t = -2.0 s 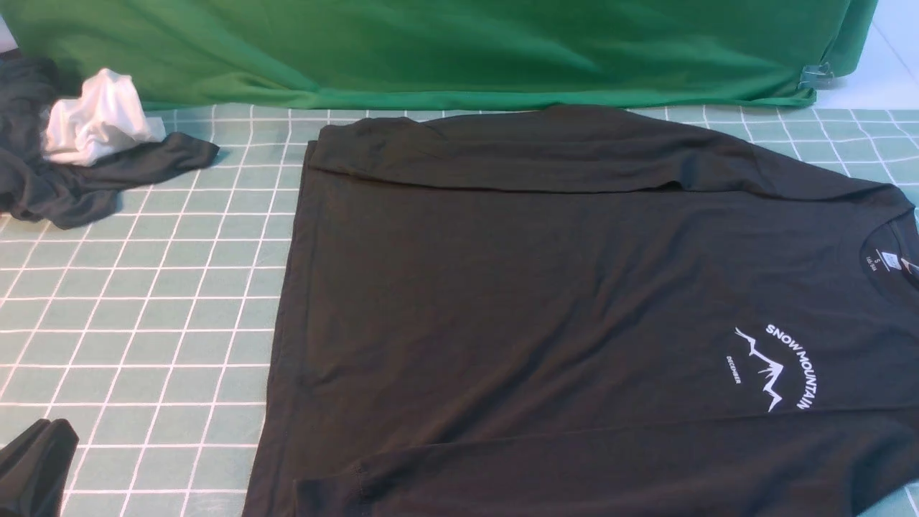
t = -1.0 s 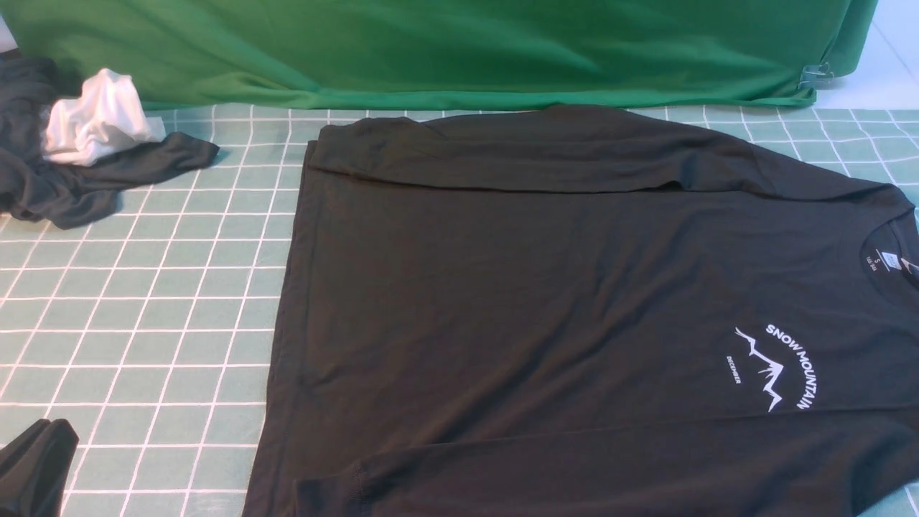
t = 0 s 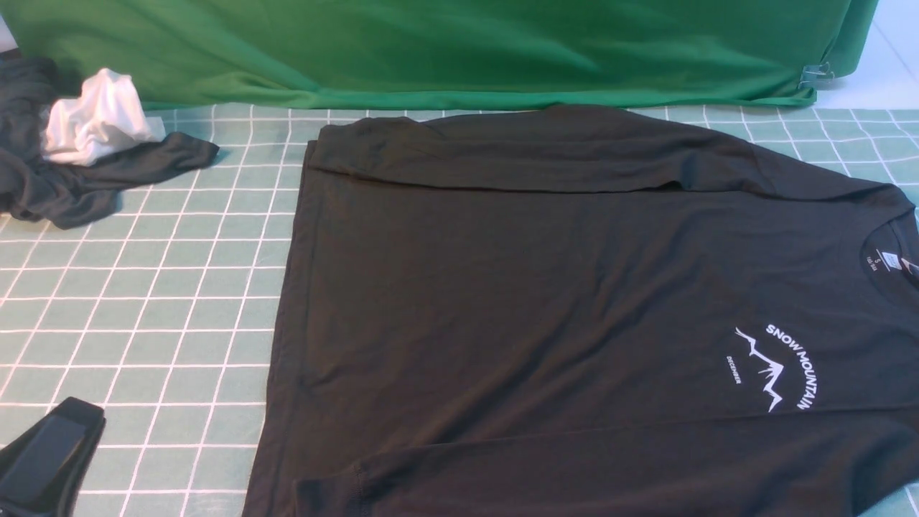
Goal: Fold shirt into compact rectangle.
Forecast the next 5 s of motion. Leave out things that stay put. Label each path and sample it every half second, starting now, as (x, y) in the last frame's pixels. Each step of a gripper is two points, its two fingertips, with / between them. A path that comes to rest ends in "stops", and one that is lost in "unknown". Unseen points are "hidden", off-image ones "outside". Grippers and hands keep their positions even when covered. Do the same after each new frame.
robot's left gripper: (87, 417)/(87, 415) outside (158, 302)/(160, 301) outside/(291, 516) (291, 513)/(319, 510) (285, 482)/(339, 477) (299, 498)/(341, 491) (326, 497)/(327, 497) (330, 462)/(332, 461) (306, 482)/(339, 482) outside
robot's right gripper: outside outside outside outside outside outside outside stops

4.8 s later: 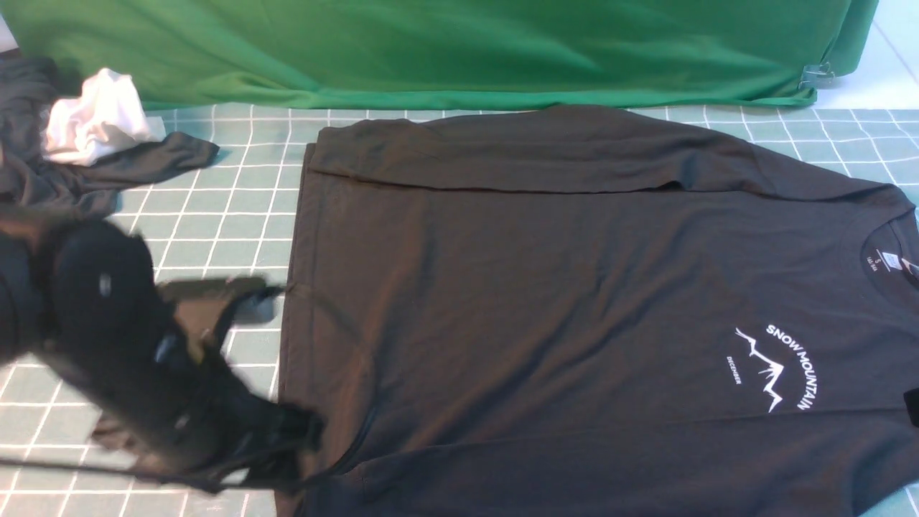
robot's left gripper: (235, 476)/(296, 478) outside outside outside (290, 479)/(293, 478) (295, 482)/(352, 472) (323, 496)/(333, 494) (349, 386)/(350, 386) (345, 186)/(346, 185) (334, 227)/(336, 227) (284, 145)/(335, 129)
robot's right gripper: outside (913, 388)/outside (912, 384)/outside (911, 380)/outside (911, 380)/outside (910, 377)/outside (908, 372)/outside (908, 372)/outside (905, 361)/outside stops

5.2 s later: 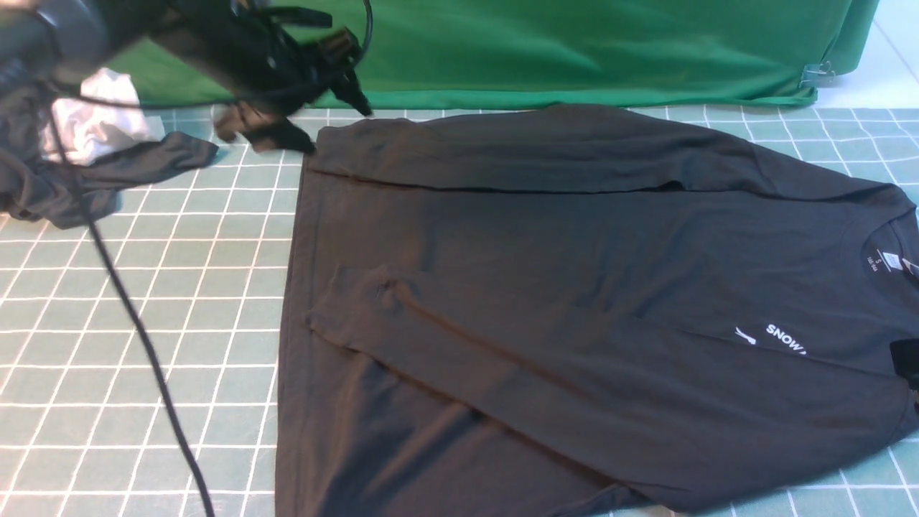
robot's left gripper: (316, 145)/(365, 115) (357, 192)/(391, 154) (334, 162)/(367, 126) (319, 144)/(351, 117) (305, 171)/(330, 149) (320, 159)/(339, 138) (343, 141)/(344, 140) (344, 63)/(346, 61) (322, 240)/(324, 239) (308, 330)/(322, 324) (209, 355)/(269, 344)
robot's right gripper: (905, 358)/outside (904, 355)/outside (904, 355)/outside (905, 350)/outside (903, 336)/outside (903, 335)/outside (902, 332)/outside (896, 294)/outside outside (887, 285)/(890, 284) (887, 306)/(892, 304)

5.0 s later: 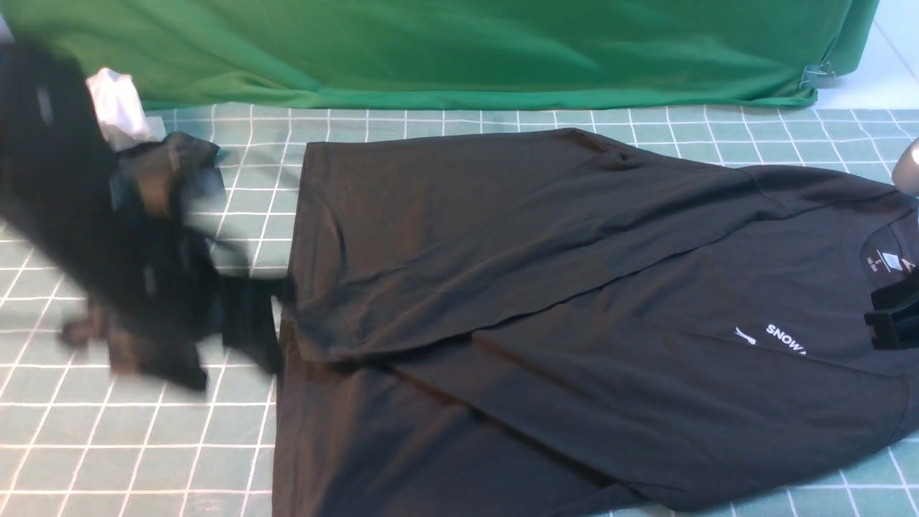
black long-sleeve shirt: (577, 325) (577, 325) (577, 325) (576, 326) (577, 330) (577, 330) (579, 342) (576, 362) (582, 354) (584, 322) (571, 281)
robot's left gripper: (210, 374)/(270, 363) outside outside (246, 512)/(250, 511) (233, 504)/(236, 503) (233, 503)/(237, 503) (222, 512)/(226, 512) outside (234, 460)/(238, 459) (266, 259)/(269, 258) (294, 179)/(297, 178)
robot's right gripper: (887, 306)/(892, 304) (878, 307)/(886, 305) (873, 310)/(884, 307) (829, 401)/(862, 383) (709, 514)/(732, 459) outside/(695, 471) outside outside (764, 498)/(766, 494) (733, 295)/(736, 292) (678, 189)/(681, 187)

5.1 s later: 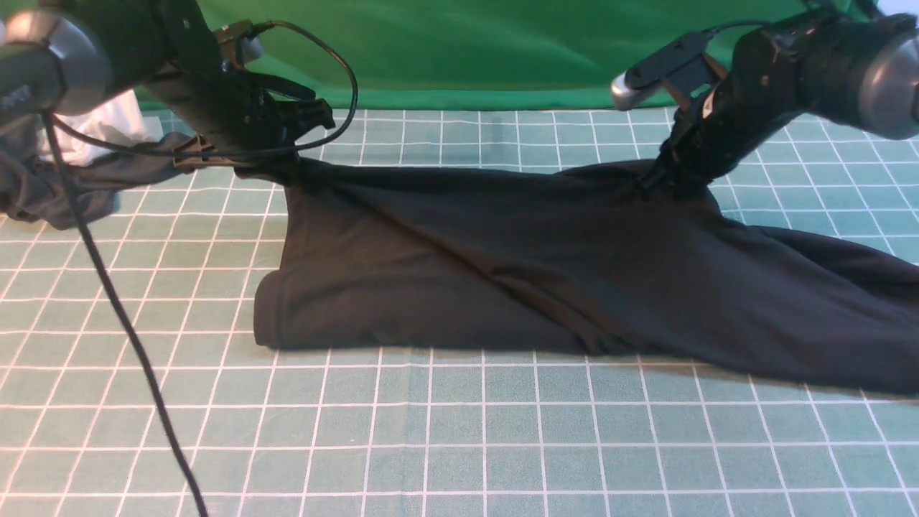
black long-sleeve shirt: (569, 273) (569, 273) (569, 273) (569, 273) (569, 272) (569, 270) (569, 269) (570, 269) (571, 270) (549, 283) (527, 296)
robot's left gripper: (292, 177)/(294, 176) (280, 174)/(301, 169) (226, 55)/(289, 41) (277, 155)/(327, 141) (276, 198)/(323, 186) (272, 187)/(319, 176) (249, 178)/(298, 170) (231, 309)/(285, 296) (257, 331)/(304, 319) (243, 341)/(245, 341) (199, 349)/(200, 349)
robot's right gripper: (669, 181)/(672, 179) (649, 171)/(676, 152) (795, 75)/(798, 73) outside (907, 346)/outside outside outside outside outside outside (847, 257)/(877, 258)

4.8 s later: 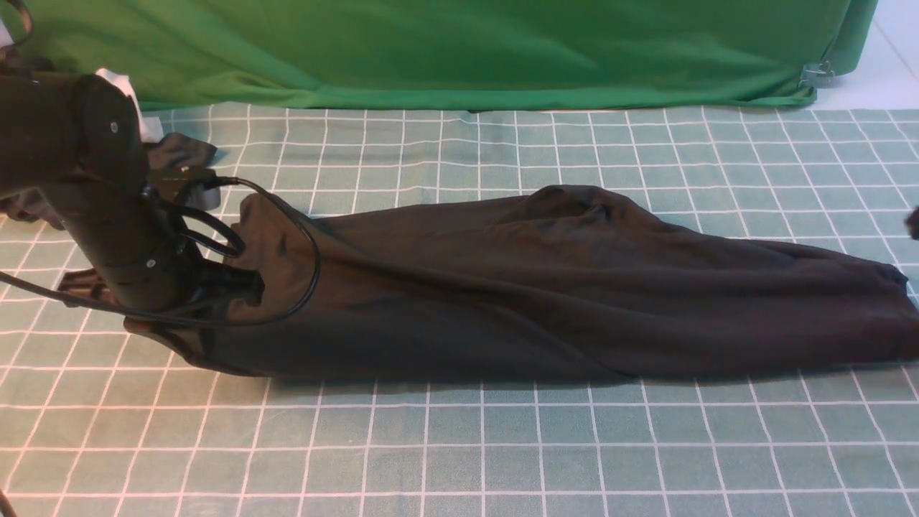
robot's left gripper: (198, 347)/(199, 347) (200, 349)/(201, 349) (200, 348)/(202, 348) (201, 345)/(203, 345) (200, 345)/(204, 345) (144, 287)/(206, 287) (159, 272)/(226, 269) (165, 261)/(230, 257) (168, 251)/(233, 248) (179, 253)/(243, 246) (181, 251)/(246, 244)
robot's right gripper: outside (717, 220)/(740, 202) (700, 241)/(720, 218) (702, 238)/(703, 236) (717, 190)/(723, 186) (832, 107)/(877, 100) (913, 257)/outside (837, 316)/(906, 321) (831, 312)/(888, 310) (859, 294)/outside (842, 325)/(898, 321)

